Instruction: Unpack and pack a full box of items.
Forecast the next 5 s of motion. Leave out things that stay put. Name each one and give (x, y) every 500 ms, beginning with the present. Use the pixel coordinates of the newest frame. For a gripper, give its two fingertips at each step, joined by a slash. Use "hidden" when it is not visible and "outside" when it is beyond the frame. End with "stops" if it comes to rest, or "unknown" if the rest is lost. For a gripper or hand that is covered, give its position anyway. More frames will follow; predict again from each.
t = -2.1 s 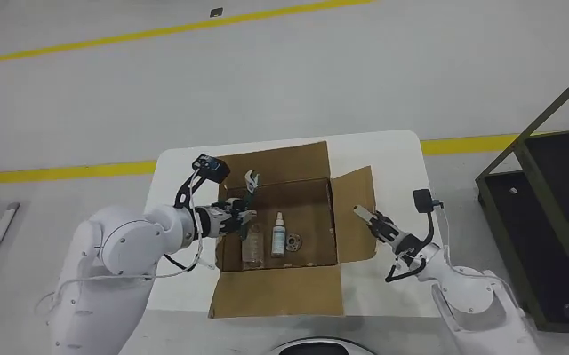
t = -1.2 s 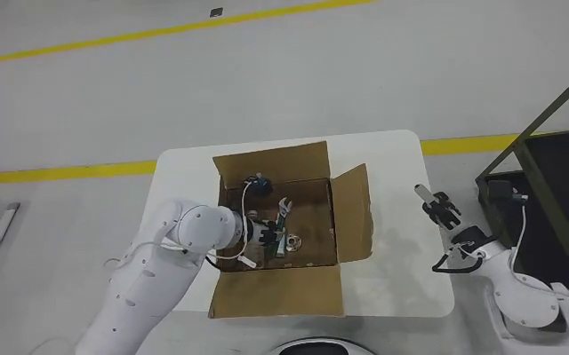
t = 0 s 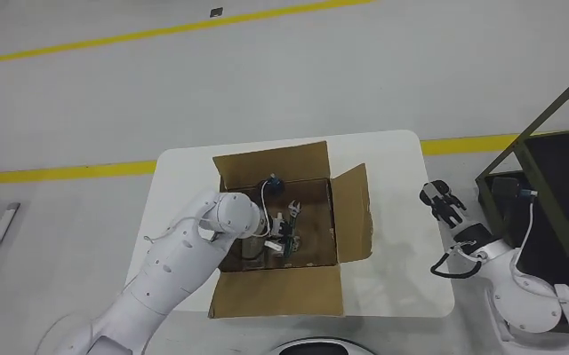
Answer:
cardboard box: (280, 227) (280, 227) (280, 227) (279, 227) (282, 224) (301, 218) (317, 216) (320, 215) (321, 215) (322, 215) (323, 223)
green-handled adjustable wrench: (291, 228) (299, 232) (301, 246) (301, 246) (304, 243) (320, 239) (333, 237) (336, 236) (336, 235) (338, 236) (337, 243)
clear plastic bottle: (253, 243) (253, 243) (253, 243) (253, 243) (254, 241) (270, 235) (283, 231) (286, 231) (286, 231) (287, 232) (285, 240)
white spray bottle: (278, 237) (278, 237) (278, 237) (278, 237) (278, 234) (294, 229) (309, 227) (311, 226) (311, 225) (312, 227) (311, 235)
round metal flange: (293, 242) (292, 242) (291, 242) (290, 242) (292, 240) (308, 236) (322, 233) (324, 233) (325, 233) (325, 234) (325, 242)
robot's left gripper: (290, 234)/(292, 234) (288, 232)/(310, 233) (279, 217)/(322, 226) (258, 203)/(303, 219) (249, 194)/(295, 211) (249, 193)/(295, 210) (249, 193)/(295, 210) (238, 199)/(284, 214) (233, 214)/(274, 223) (254, 221)/(254, 221) (253, 227)/(254, 227)
robot's right gripper: (423, 183)/(424, 183) (416, 184)/(416, 184) (391, 186)/(391, 195) (348, 215)/(355, 220) (359, 212)/(359, 212) (391, 209)/(391, 209) (405, 201)/(407, 202) (412, 195)/(427, 206) (397, 204)/(413, 210) (406, 204)/(406, 205) (405, 209)/(405, 209)

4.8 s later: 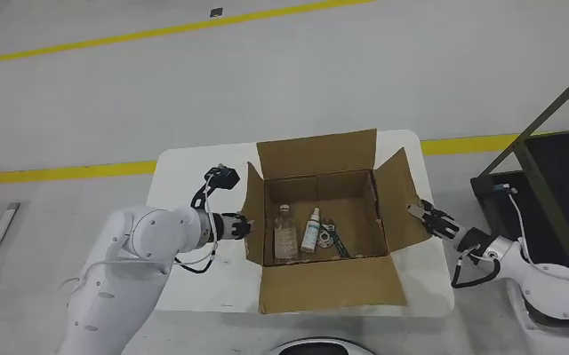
clear plastic bottle: (285, 235) (285, 247) (285, 247) (285, 247) (285, 247) (285, 247) hidden hidden hidden hidden hidden
robot's left gripper: (255, 224)/(255, 224) (238, 228)/(266, 235) (209, 197)/(255, 212) (220, 212)/(225, 213) (248, 219)/(248, 219) (270, 222)/(271, 222) (285, 229)/(285, 230) (284, 235)/(284, 235) (283, 237)/(284, 237) (265, 213)/(298, 244) (263, 213)/(298, 247)
robot's right gripper: (407, 207)/(407, 207) (399, 207)/(411, 212) (441, 172)/(458, 177) (436, 183)/(437, 183) (391, 196)/(391, 196) (356, 227)/(356, 227) (355, 230)/(355, 230) (353, 232)/(353, 232) (361, 220)/(361, 220) (390, 185)/(390, 185) (403, 180)/(403, 180)

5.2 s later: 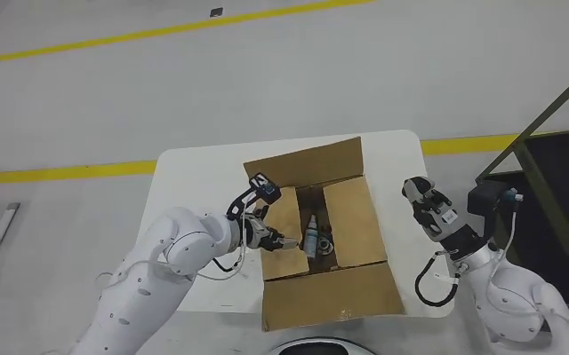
robot's left gripper: (263, 211)/(298, 246) (249, 185)/(289, 228) (249, 186)/(289, 228) (250, 182)/(293, 225) (233, 180)/(273, 232) (209, 218)/(238, 280) (210, 217)/(240, 279) (213, 250)/(235, 315) (243, 286)/(257, 351) (261, 274)/(276, 339) (262, 255)/(282, 318)
robot's right gripper: (403, 180)/(403, 180) (403, 180)/(403, 180) (403, 180)/(403, 180) (403, 180)/(403, 180) (403, 180)/(403, 180) (403, 180)/(403, 180) (402, 181)/(403, 181) (410, 187)/(410, 186) (418, 192)/(418, 192) (426, 194)/(426, 194) (437, 197)/(438, 197)

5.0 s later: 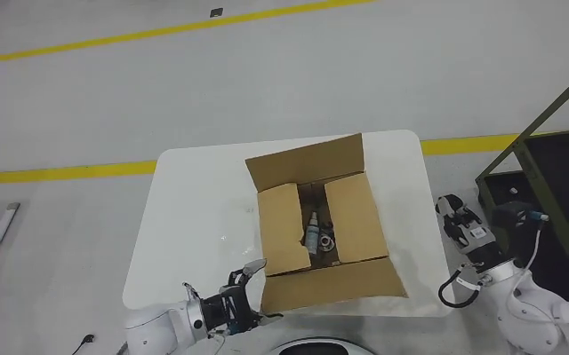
cardboard box: (321, 225) (319, 219) (319, 218) (316, 220) (310, 221) stops
robot's left gripper: (262, 255)/(282, 318) (270, 222)/(294, 282) (266, 202)/(293, 252) (252, 201)/(280, 249) (244, 201)/(273, 248) (237, 198)/(269, 243) (228, 201)/(262, 245) (200, 196)/(242, 239) (190, 199)/(235, 241) stops
robot's right gripper: (437, 197)/(438, 197) (425, 202)/(425, 202) (434, 197)/(434, 197) (396, 219)/(396, 219) (371, 233)/(371, 233) (391, 206)/(392, 206) (349, 214)/(349, 214) (354, 203)/(355, 203) (415, 161)/(416, 161) (383, 142)/(384, 142) (379, 144)/(379, 144)

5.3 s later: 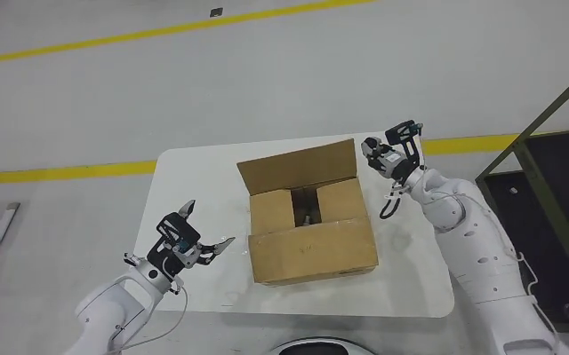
robot's left gripper: (190, 199)/(235, 241) (190, 199)/(235, 241) (190, 199)/(235, 241) (190, 199)/(235, 241) (191, 201)/(236, 242) (208, 225)/(247, 264) (220, 225)/(255, 265) (217, 221)/(253, 259) (219, 221)/(254, 259) (213, 214)/(249, 253) (204, 226)/(241, 260)
robot's right gripper: (360, 144)/(361, 144) (347, 146)/(348, 146) (344, 170)/(345, 170) (319, 196)/(320, 196) (302, 205)/(302, 204) (306, 201)/(306, 201) (305, 209)/(305, 209) (305, 199)/(306, 199) (300, 213)/(300, 212) (298, 220)/(298, 219) (296, 219)/(296, 219)

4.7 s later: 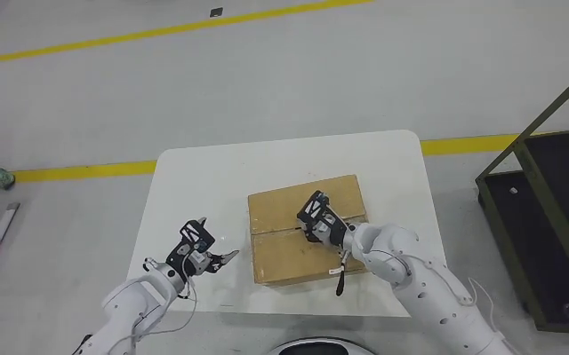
robot's left gripper: (201, 218)/(239, 254) (209, 228)/(245, 262) (219, 221)/(254, 255) (207, 203)/(250, 231) (202, 193)/(248, 219) (207, 184)/(254, 208) (228, 175)/(275, 205) (243, 170)/(291, 202) (216, 166)/(267, 193) (193, 163)/(248, 186) (196, 160)/(252, 185)
robot's right gripper: (297, 220)/(297, 219) (297, 218)/(297, 218) (297, 217)/(297, 217) (296, 218)/(296, 217) (302, 208)/(302, 207) (332, 191)/(332, 190) (370, 180)/(371, 180) (368, 174)/(368, 174) (319, 204)/(320, 204) (316, 226)/(317, 225) (318, 215)/(318, 215)

